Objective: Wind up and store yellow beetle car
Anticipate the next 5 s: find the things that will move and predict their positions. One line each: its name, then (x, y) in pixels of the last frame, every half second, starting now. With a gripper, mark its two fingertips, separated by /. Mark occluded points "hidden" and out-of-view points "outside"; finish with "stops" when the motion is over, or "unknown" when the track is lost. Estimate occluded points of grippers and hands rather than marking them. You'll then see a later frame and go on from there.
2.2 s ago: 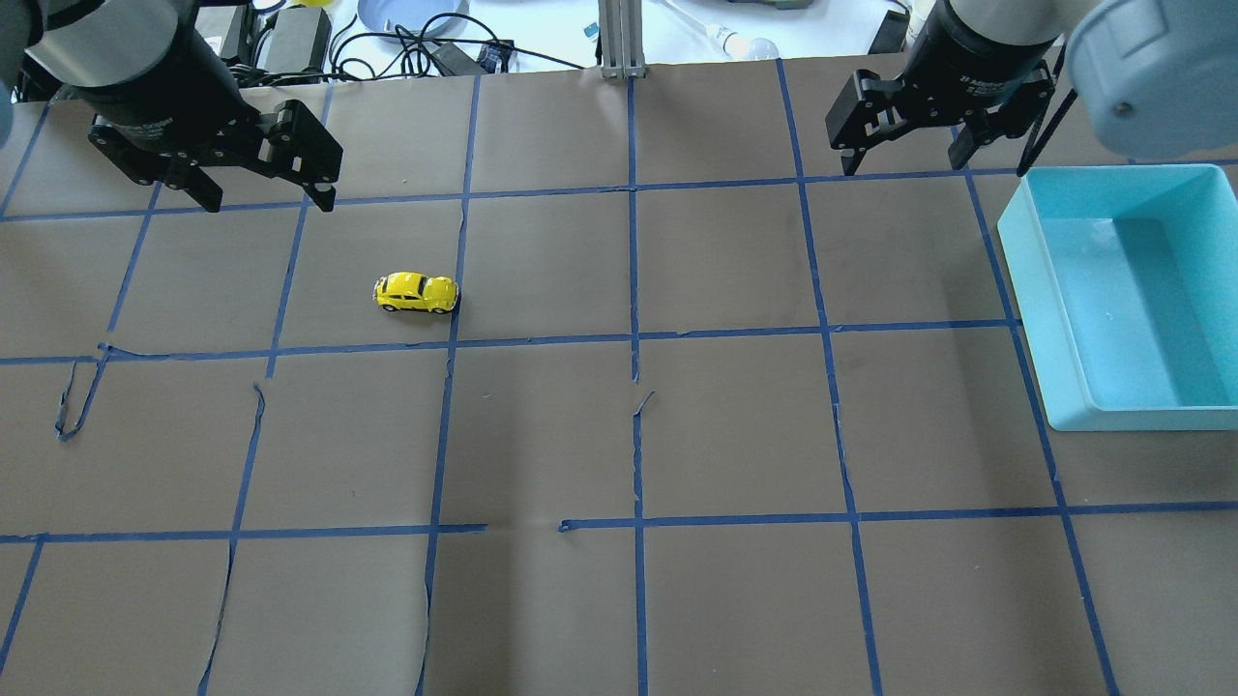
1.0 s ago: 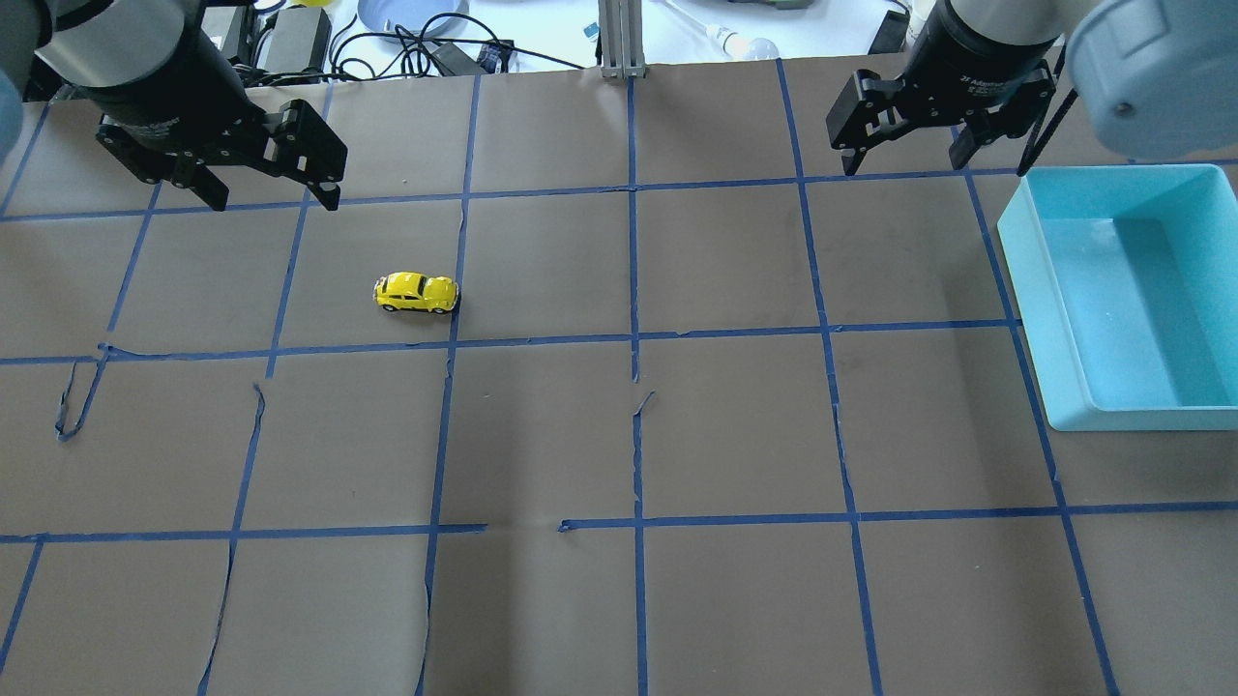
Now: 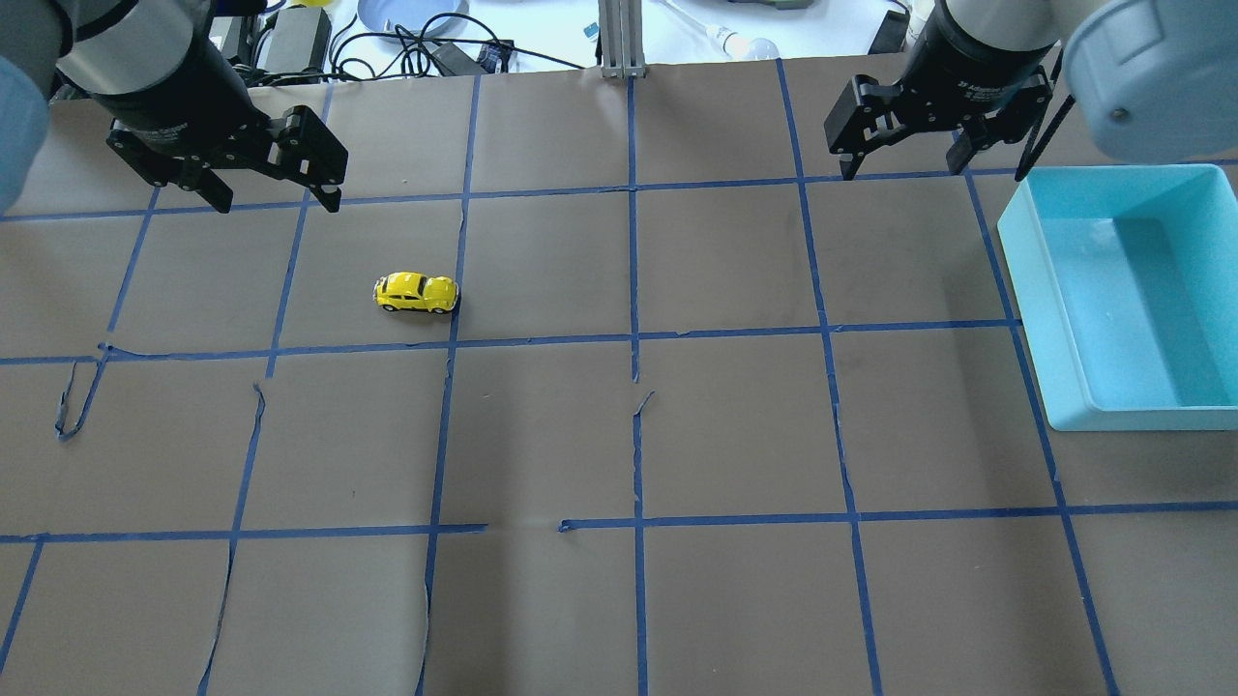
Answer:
robot's left gripper: (235, 208)/(334, 206) (239, 205)/(336, 204) (240, 205)/(337, 204) (247, 202)/(344, 203) (297, 208)/(363, 246) (361, 224)/(379, 284) (378, 238)/(378, 297) (419, 250)/(411, 307) (424, 249)/(416, 303) (423, 262)/(416, 315) (422, 267)/(416, 316)

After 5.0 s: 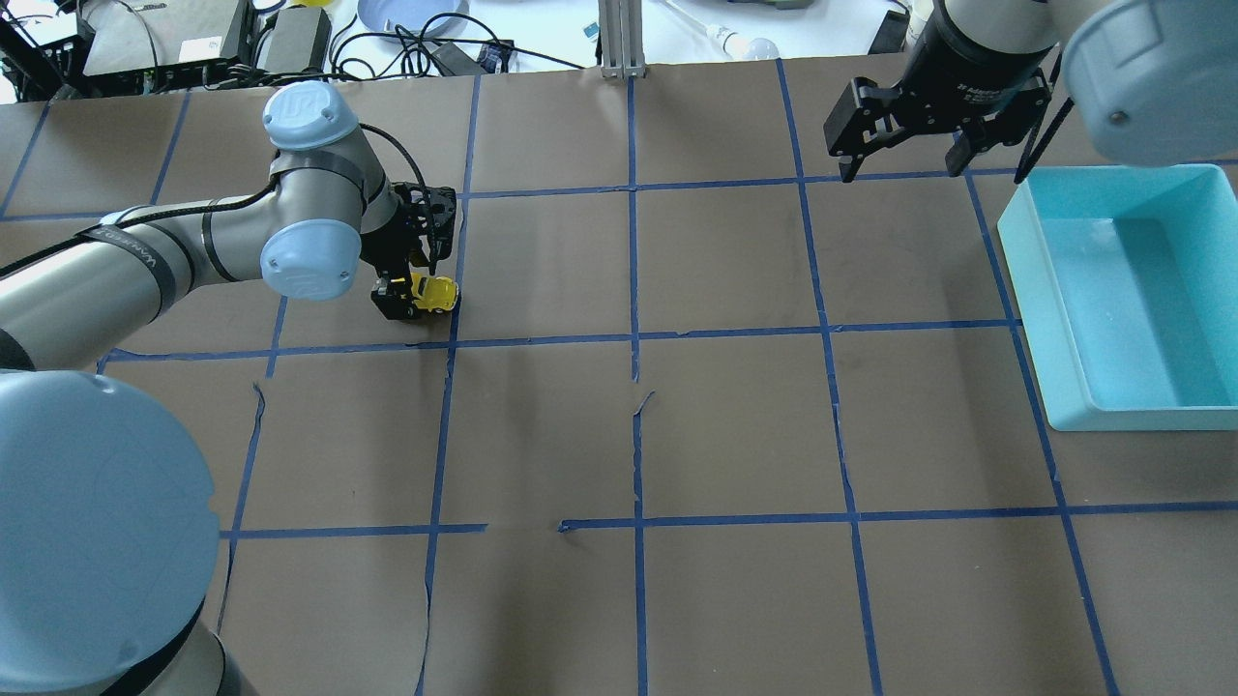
yellow toy beetle car: (416, 292) (414, 295) (409, 296) (388, 298) (351, 303) (318, 308) (299, 312) (373, 314) (543, 316) (758, 318) (965, 319)
robot's left gripper: (422, 267)/(416, 316) (423, 276)/(419, 311) (419, 281)/(415, 307) (396, 284)/(393, 310) (360, 288)/(356, 313) (328, 298)/(322, 324) (305, 301)/(299, 327) (300, 282)/(289, 336) (299, 272)/(290, 328) (352, 233)/(365, 291) (368, 211)/(412, 260)

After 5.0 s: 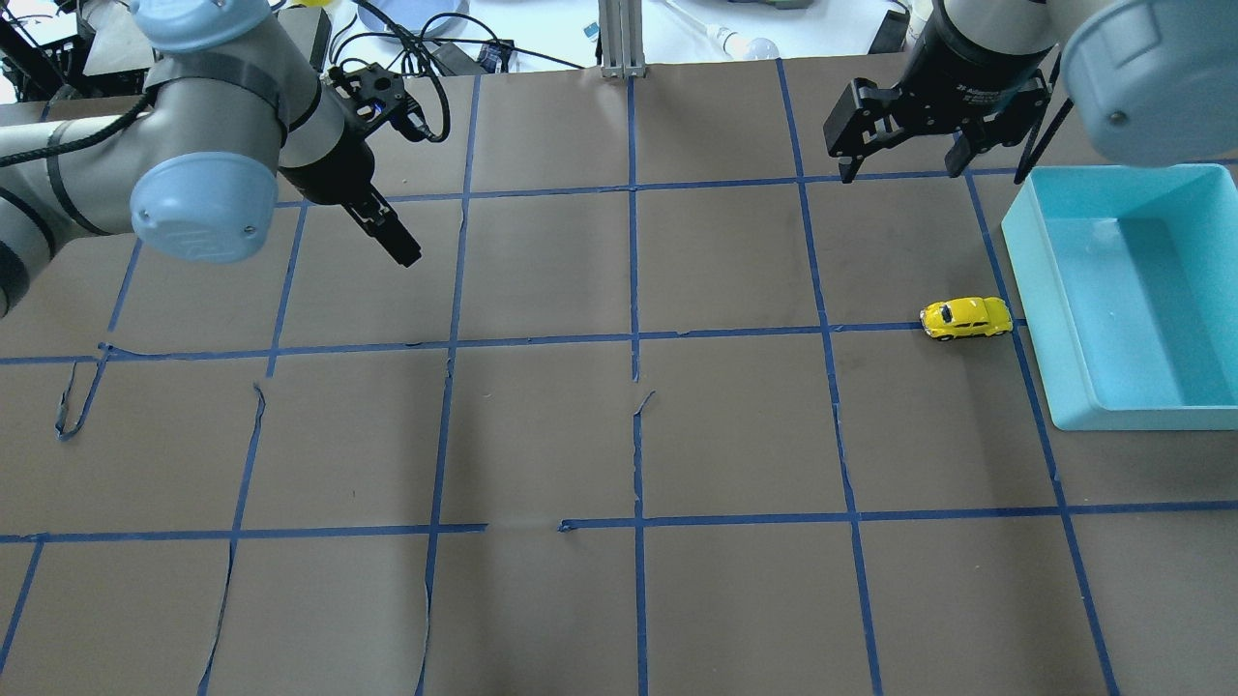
yellow toy beetle car: (965, 319) (965, 319) (965, 319) (965, 319) (965, 319) (965, 319) (967, 314) (969, 303) (972, 291) (1021, 244) (1111, 201)
robot's left gripper: (369, 212)/(412, 261) (328, 215)/(400, 243) (277, 229)/(370, 233) (252, 209)/(352, 204) (250, 212)/(350, 205) stops
robot's right gripper: (847, 175)/(945, 170) (847, 183)/(943, 173) (836, 272)/(911, 241) (838, 343)/(881, 290) (926, 348)/(934, 284) (972, 337)/(959, 274) (975, 339)/(954, 279) (975, 335)/(959, 288) (979, 316)/(970, 289) (1020, 228)/(1010, 200) (1129, 209)/(1117, 181)

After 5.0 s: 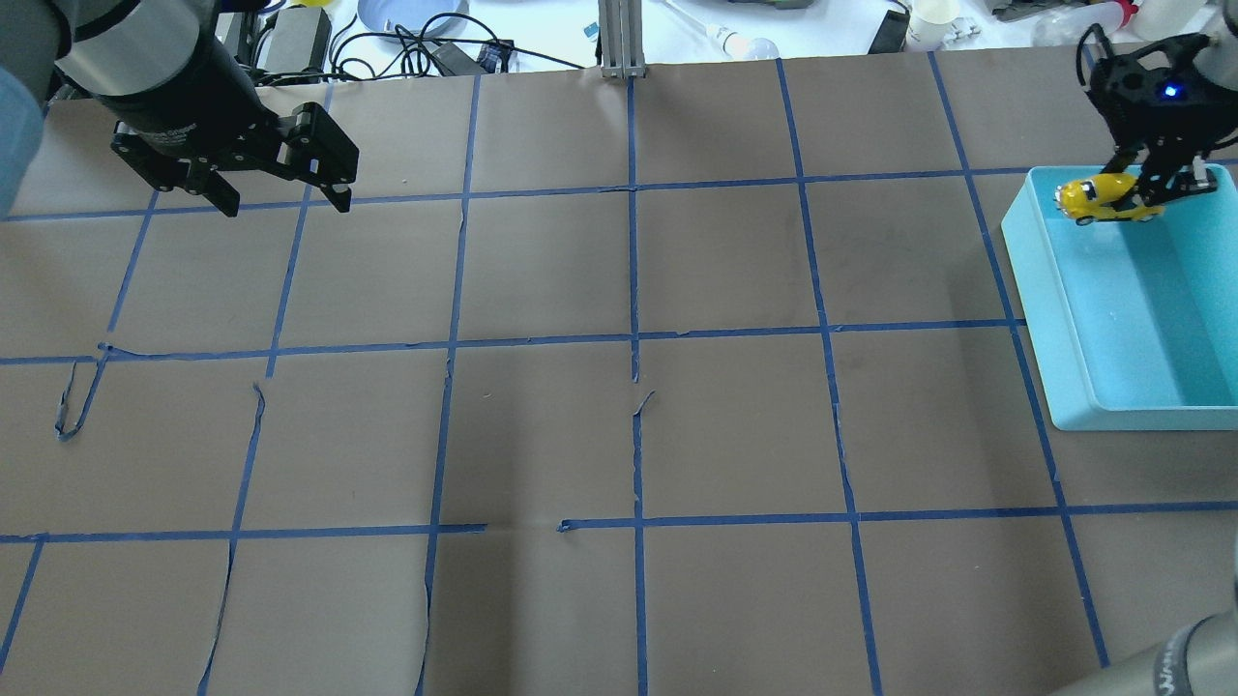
yellow toy beetle car: (1108, 197) (1151, 280) (1118, 314) stops
robot's right gripper: (1124, 206)/(1112, 178) (1171, 285)/(1160, 257) (1135, 320)/(1125, 293) (1136, 322)/(1124, 291) (1220, 268)/(1209, 196) outside outside (1026, 166)/(1110, 129) (835, 171)/(936, 153) (798, 156)/(901, 155) (821, 124)/(924, 127)

